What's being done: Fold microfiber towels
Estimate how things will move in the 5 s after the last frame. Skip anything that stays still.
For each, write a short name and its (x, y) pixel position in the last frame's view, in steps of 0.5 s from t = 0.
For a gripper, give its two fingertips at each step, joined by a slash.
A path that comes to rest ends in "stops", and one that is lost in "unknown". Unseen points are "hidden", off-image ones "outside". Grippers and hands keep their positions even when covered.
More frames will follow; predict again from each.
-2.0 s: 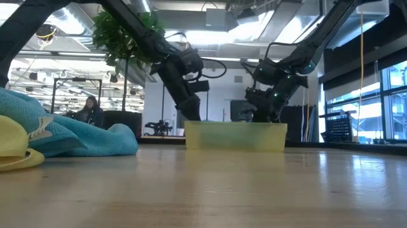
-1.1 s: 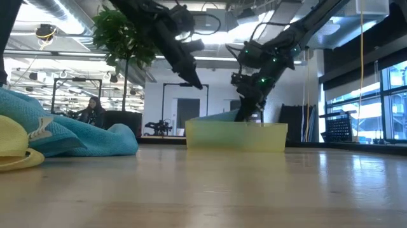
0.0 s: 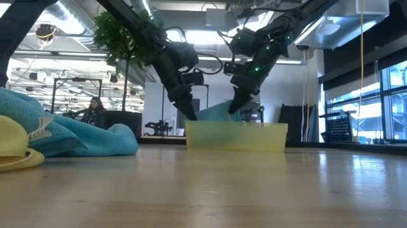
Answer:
folded blue towel: (215, 124) (219, 125) (220, 120) (221, 119) (222, 115) (224, 107) (226, 100) (233, 78) (231, 103) (229, 112) (227, 113)
robot's left gripper: (195, 119)/(195, 120) (199, 114)/(199, 115) (203, 105)/(203, 105) (203, 102)/(203, 102) (204, 107)/(204, 107) (207, 91)/(207, 91) (208, 87)/(208, 87) (211, 64)/(211, 64) (205, 87)/(205, 87) (203, 105)/(203, 105) (204, 101)/(204, 101)
robot's right gripper: (230, 109)/(230, 109) (241, 114)/(241, 114) (242, 110)/(242, 109) (240, 106)/(241, 106) (246, 117)/(246, 117) (243, 88)/(243, 88) (247, 92)/(247, 92) (251, 62)/(251, 62) (253, 93)/(253, 94) (245, 109)/(246, 110) (242, 107)/(242, 108)

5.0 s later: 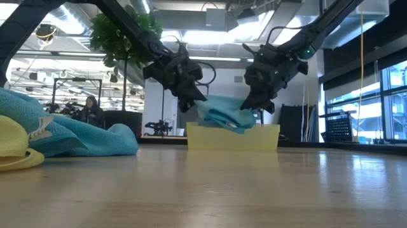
folded blue towel: (226, 113) (225, 114) (224, 130) (228, 135) (231, 137) stops
robot's left gripper: (205, 100)/(205, 100) (207, 101)/(207, 101) (203, 127)/(203, 127) (203, 127)/(204, 127) (211, 114)/(213, 114) (220, 74)/(221, 74) (163, 40)/(161, 35) (88, 46)/(75, 35) outside outside outside
robot's right gripper: (242, 107)/(242, 107) (243, 109)/(243, 109) (244, 132)/(244, 132) (247, 134)/(249, 134) (244, 117)/(250, 118) (239, 70)/(241, 75) (250, 28)/(245, 38) outside/(263, 12) outside/(263, 5) outside/(264, 2) outside

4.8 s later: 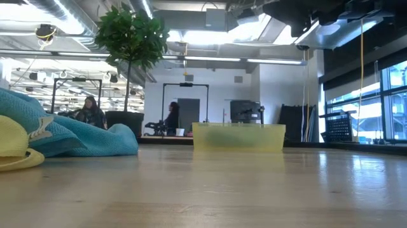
green towel: hidden hidden hidden (39, 49) (124, 82) (120, 87) (116, 91) (111, 95) (79, 105) (92, 130) (106, 133)
crumpled blue towel: (56, 129) (56, 129) (56, 129) (67, 132) (95, 143) (95, 143) (95, 143) (95, 143) (95, 143) hidden hidden
robot's left gripper: outside outside outside (105, 3)/(105, 3) outside outside outside outside (46, 10)/outside (48, 137)/(42, 123) (62, 133)/(62, 121)
robot's right gripper: outside/(263, 1) outside outside outside outside/(247, 5) (209, 36)/(199, 48) (186, 76)/(182, 84) (178, 86)/(178, 86) (178, 88)/(178, 88) (178, 88)/(178, 88) (175, 61)/(174, 61)

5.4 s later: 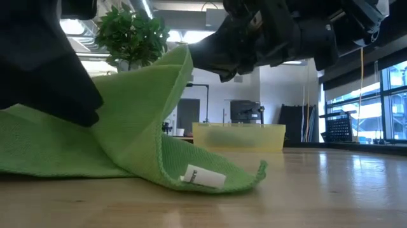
green towel: (118, 133) (117, 133) (116, 134) (114, 134) (114, 135) (121, 119) (140, 106) (124, 106) stops
robot's left gripper: (98, 119)/(101, 105) (129, 89)/(133, 79) (135, 82)/(141, 72) (135, 83)/(141, 73) (138, 86)/(144, 76) (167, 20)/(171, 5) outside (182, 31)/(185, 14) (200, 18)/outside (209, 32)/(206, 13) (199, 14)/(199, 14)
robot's right gripper: (174, 50)/(174, 50) (175, 52)/(175, 53) (176, 57)/(176, 57) (176, 59)/(176, 59) (177, 61)/(177, 61) (179, 20)/(179, 20) outside outside outside outside outside

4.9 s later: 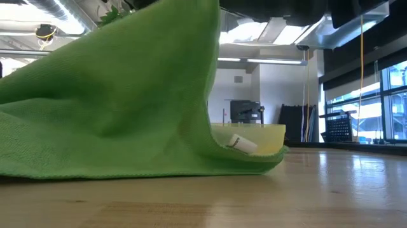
robot's left gripper: (203, 14)/(203, 13) (193, 28)/(193, 28) (195, 31)/(195, 31) (196, 25)/(196, 25) stops
robot's right gripper: outside (206, 24)/(201, 22) (228, 41)/(222, 39) (259, 68)/(245, 68) (286, 75)/(264, 80) (290, 59)/(266, 69) (305, 91)/(271, 95) (304, 165)/(260, 155) (272, 160)/(251, 145) (286, 180)/(264, 164) (277, 183)/(262, 170)

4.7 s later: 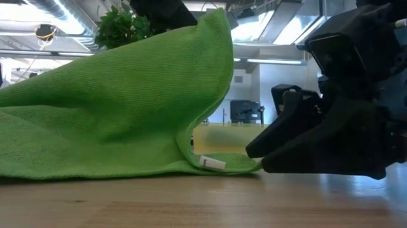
green towel: (124, 105) (125, 106) (139, 96) (208, 92) (246, 81) (248, 79) (261, 85) (263, 91) (290, 111) (293, 114) (292, 114)
crumpled blue towel: hidden hidden (120, 136) (120, 134) (122, 132) (122, 132) (122, 132) (119, 134) (108, 140) (83, 136) (79, 135)
robot's left gripper: (198, 27)/(198, 27) (198, 28)/(198, 28) (213, 7)/(213, 7) outside outside outside outside (168, 40)/(168, 36) (117, 132)/(119, 134) (99, 105)/(102, 108) (225, 50)/(231, 43)
robot's right gripper: (280, 181)/(262, 166) (272, 179)/(271, 177) (277, 90)/(277, 90) outside outside outside outside outside outside stops

